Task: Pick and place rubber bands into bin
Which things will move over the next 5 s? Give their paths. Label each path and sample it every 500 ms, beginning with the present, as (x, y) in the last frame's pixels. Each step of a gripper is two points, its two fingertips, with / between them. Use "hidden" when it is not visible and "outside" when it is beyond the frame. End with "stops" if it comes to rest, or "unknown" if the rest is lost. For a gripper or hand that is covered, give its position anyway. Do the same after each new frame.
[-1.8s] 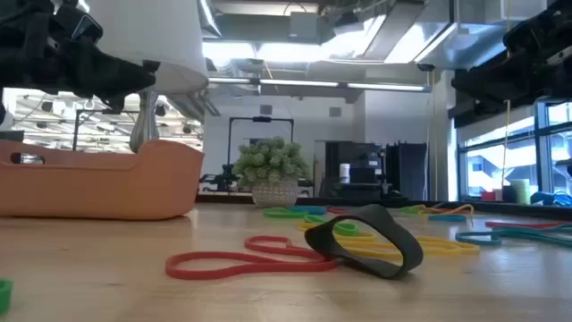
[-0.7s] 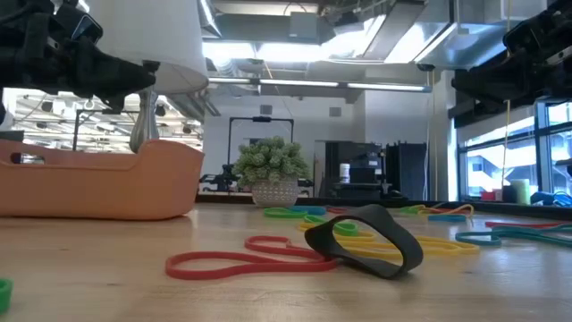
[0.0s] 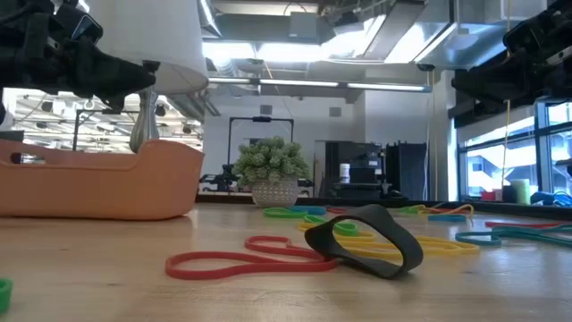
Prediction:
blue rubber band: (447, 218) (447, 218) (447, 218) (447, 218) (447, 218) (447, 218) (445, 218) (443, 218) (415, 197) (324, 130) (209, 122)
robot's right gripper: (454, 81)/(452, 82) (454, 81)/(452, 82) (454, 81)/(452, 82) (451, 78)/(451, 78) (434, 91)/(434, 91) (417, 129)/(417, 129) (442, 200)/(436, 198) (447, 227)/(440, 225) (422, 199)/(422, 199) (315, 103)/(315, 103) (203, 110)/(203, 110)

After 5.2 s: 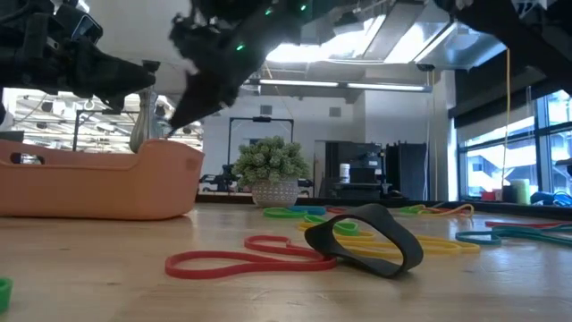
blue rubber band: (162, 137) (132, 159) hidden hidden hidden hidden hidden hidden hidden hidden hidden
robot's left gripper: (153, 79)/(147, 73) (153, 79)/(147, 73) (153, 79)/(147, 73) (153, 79)/(147, 73) (153, 81)/(147, 75) (153, 82)/(147, 76) (153, 82)/(147, 76) (155, 81)/(150, 75) (158, 97)/(156, 94) (176, 97)/(174, 96) (122, 68)/(122, 67)
robot's right gripper: (166, 128)/(166, 128) (146, 166)/(146, 166) (142, 164)/(146, 164) (143, 154)/(147, 154) (192, 145)/(192, 145) (265, 127)/(265, 127) (354, 150)/(354, 150) (399, 200)/(399, 201) (386, 190)/(386, 190) stops

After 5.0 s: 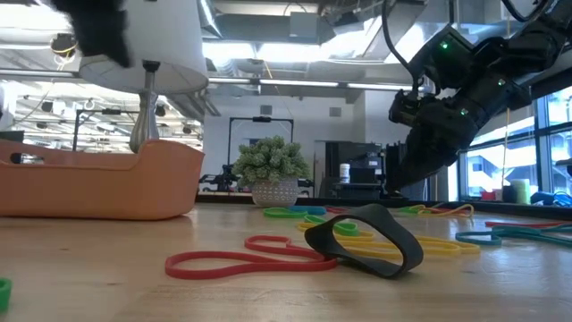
robot's left gripper: (122, 68)/(122, 67) (8, 74)/(8, 73) outside outside outside outside outside outside outside outside outside

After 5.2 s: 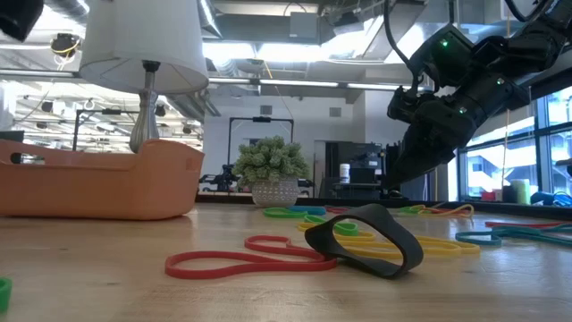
red rubber band: hidden hidden (25, 76) (100, 95) hidden hidden hidden hidden hidden hidden hidden
robot's left gripper: outside outside (15, 16)/(15, 16) (123, 53)/(123, 52) (137, 107)/(137, 107) (121, 173)/(121, 173) (98, 217)/(98, 217) (103, 216)/(104, 216) (110, 194)/(118, 195) (99, 169)/(105, 169) (123, 152)/(123, 152)

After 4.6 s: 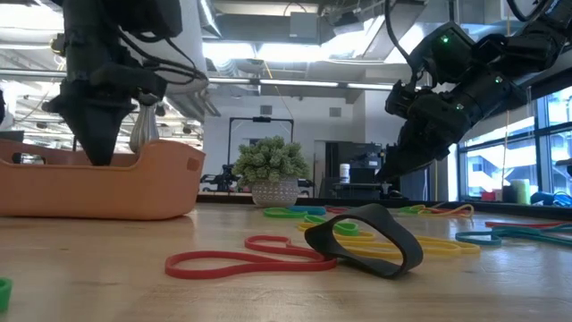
yellow rubber band: (441, 210) (441, 210) (441, 210) (441, 210) (441, 210) (435, 191) (429, 172) (405, 144) (377, 124) (339, 103) (250, 84)
robot's left gripper: (102, 165)/(107, 165) (125, 149)/(125, 149) (127, 144)/(127, 144) (138, 112)/(137, 112) stops
robot's right gripper: (377, 180)/(377, 180) (375, 178)/(375, 178) (347, 135)/(347, 136) (363, 148)/(363, 148) (435, 190)/(442, 189) (459, 218)/(470, 217) (443, 186)/(444, 186) (404, 103)/(404, 103) (393, 102)/(393, 102) (333, 66)/(333, 66) (256, 37)/(256, 37)

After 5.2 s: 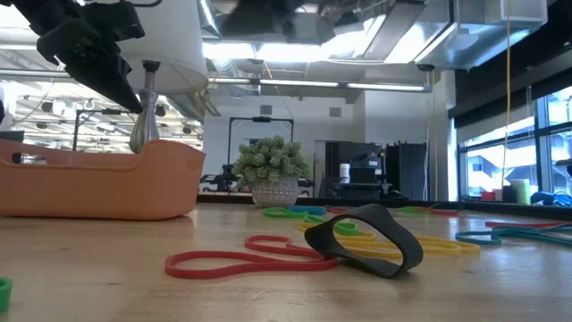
yellow rubber band: (206, 80) (141, 123) (132, 150) hidden hidden hidden hidden hidden hidden hidden hidden
robot's left gripper: (141, 111)/(141, 111) (141, 111)/(141, 111) (141, 111)/(141, 111) (141, 111)/(141, 111) (141, 111)/(141, 111) (141, 111)/(141, 111) (141, 111)/(141, 111) (140, 112)/(140, 112) (136, 112)/(136, 112) (151, 101)/(151, 101) (229, 106)/(230, 106)
robot's right gripper: (216, 33)/(216, 33) (153, 94)/(153, 94) (138, 138)/(138, 138) (149, 154)/(149, 155) (154, 160)/(156, 161) (154, 160)/(156, 161) (151, 158)/(157, 161) (148, 130)/(157, 135) (225, 92)/(225, 93) (353, 114)/(353, 115) (395, 134)/(395, 135)

